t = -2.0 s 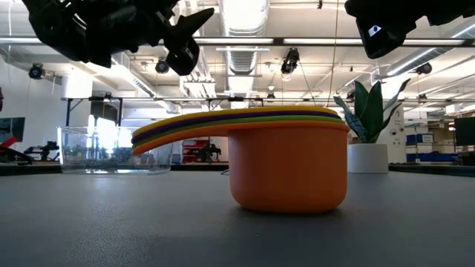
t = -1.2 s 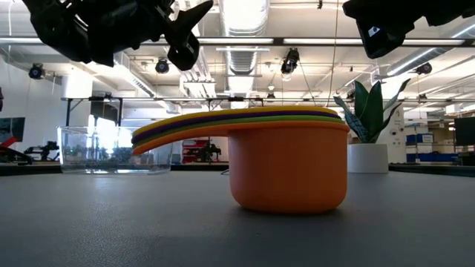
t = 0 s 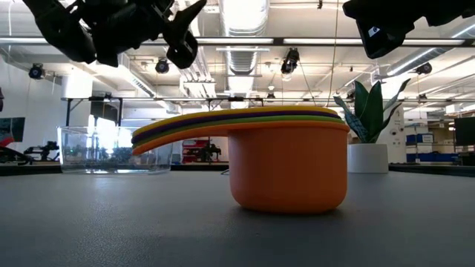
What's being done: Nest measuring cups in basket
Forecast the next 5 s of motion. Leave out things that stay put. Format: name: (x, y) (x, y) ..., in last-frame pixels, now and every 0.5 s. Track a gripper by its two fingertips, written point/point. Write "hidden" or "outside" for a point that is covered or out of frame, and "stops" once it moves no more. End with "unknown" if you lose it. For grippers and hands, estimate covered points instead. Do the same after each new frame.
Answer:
robot's left gripper: (206, 1)/outside outside (192, 19)/outside outside outside (148, 10)/outside (144, 13)/outside (144, 17)/(133, 1) stops
robot's right gripper: outside/(346, 4) outside/(346, 4) outside/(346, 4) (384, 17)/(377, 26) (469, 23)/(456, 36) outside outside outside outside outside outside

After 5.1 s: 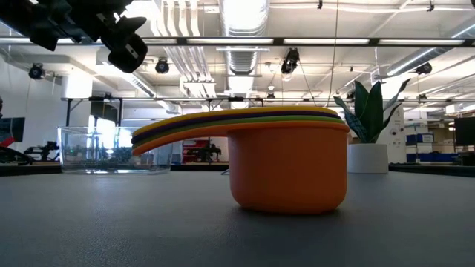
teal measuring cup: hidden hidden hidden hidden (371, 46) (283, 83) (273, 120) (272, 126) stops
robot's left gripper: (143, 20)/(132, 4) (143, 20)/(132, 5) (143, 20)/(132, 5) (143, 20)/(132, 5) (145, 6)/outside (137, 1)/outside (135, 6)/outside (108, 13)/outside (24, 42)/outside outside outside
robot's right gripper: outside outside outside outside (343, 43)/(343, 43) (279, 82)/(278, 82) (276, 122)/(268, 128) (296, 23)/(286, 36) outside/(308, 4) outside/(310, 12) (322, 23)/(314, 31)

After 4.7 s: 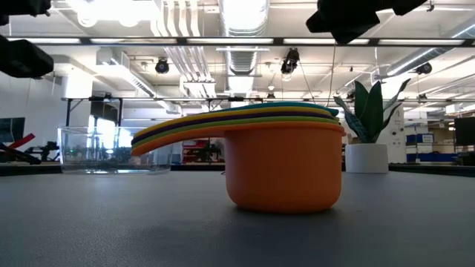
red measuring cup: hidden hidden hidden hidden hidden (22, 68) (83, 58) (182, 50) (266, 74) (267, 75) (270, 110)
robot's left gripper: outside outside outside outside outside outside (57, 66)/(57, 66) (137, 60)/(137, 60) (216, 89)/(216, 89) (211, 93)/(210, 94) (205, 89)/(189, 103)
robot's right gripper: (318, 10)/(309, 20) (325, 26)/(317, 32) (342, 6)/(333, 14) (345, 5)/(337, 14) (344, 6)/(336, 15) (346, 9)/(338, 17) outside/(348, 2) outside/(352, 6) stops

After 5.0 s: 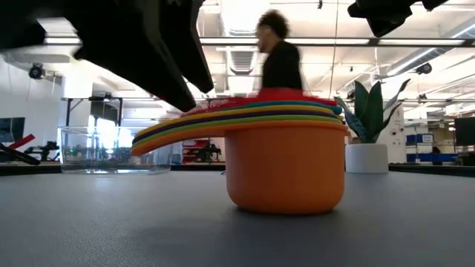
robot's left gripper: (205, 89)/(189, 103) (202, 18)/(185, 9) (232, 71)/(234, 66) (247, 108)/(251, 108) (265, 126)/(271, 127) (262, 130)/(267, 130) (258, 133)/(264, 134) (251, 138)/(256, 138) (244, 155)/(246, 156) (241, 159)/(243, 161) (238, 163)/(240, 166)
robot's right gripper: (357, 1)/(351, 8) (357, 1)/(351, 8) (358, 6)/(352, 13) (360, 15)/(354, 21) (363, 25)/(358, 30) (364, 27)/(358, 32) (364, 27)/(358, 32) (364, 27)/(358, 32) (364, 27)/(358, 32) (360, 26)/(355, 31) (360, 26)/(355, 31)

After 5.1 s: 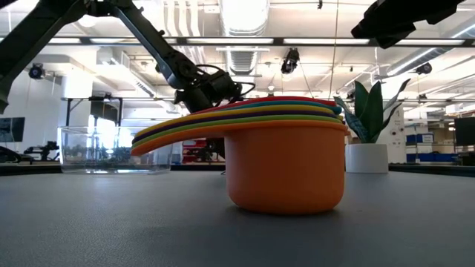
small blue measuring cup: hidden hidden hidden hidden hidden hidden hidden (210, 52) (156, 22) (138, 8) (143, 6)
robot's left gripper: (237, 164)/(239, 167) (236, 171)/(239, 174) (236, 173)/(238, 177) (235, 174)/(236, 178) (236, 172)/(238, 174) (241, 150)/(242, 150) (229, 107)/(228, 105) (193, 68)/(187, 61) (153, 43)/(136, 30) (89, 22)/(55, 1) (133, 13)/outside
robot's right gripper: (360, 25)/(355, 31) (361, 29)/(356, 34) (358, 33)/(353, 37) (358, 33)/(353, 37) (358, 34)/(353, 37) (360, 37)/(355, 40) (372, 26)/(366, 31) outside outside (380, 6)/(376, 12) (378, 6)/(374, 12)

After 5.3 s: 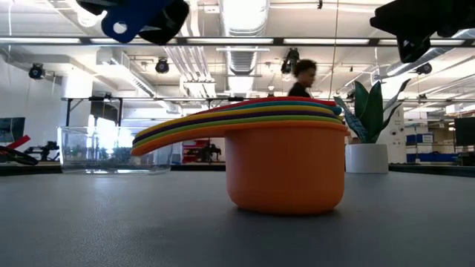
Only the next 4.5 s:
small blue measuring cup: (145, 4) (190, 9) (281, 66) (260, 91) (255, 108) (256, 113) stops
orange measuring cup: (275, 164) (275, 164) (275, 164) (279, 161) (284, 163) stops
green measuring cup: (273, 151) (273, 151) (273, 151) (276, 149) (282, 151) stops
purple measuring cup: (272, 141) (272, 141) (272, 141) (273, 140) (280, 142) (284, 142) stops
yellow measuring cup: (270, 132) (270, 132) (270, 132) (270, 132) (278, 132) (283, 132) stops
robot's left gripper: (156, 18)/outside (204, 23)/(180, 5) (233, 97)/(215, 86) (212, 121)/(197, 115) (220, 106)/(197, 90) (230, 31)/(211, 2) (205, 45)/(198, 27) (201, 84)/(197, 74) (207, 89)/(204, 83) (208, 77)/(204, 70)
robot's right gripper: (376, 13)/(373, 19) (375, 18)/(372, 24) (376, 18)/(373, 23) (376, 17)/(373, 23) (376, 17)/(373, 23) (378, 16)/(374, 22) outside outside outside outside

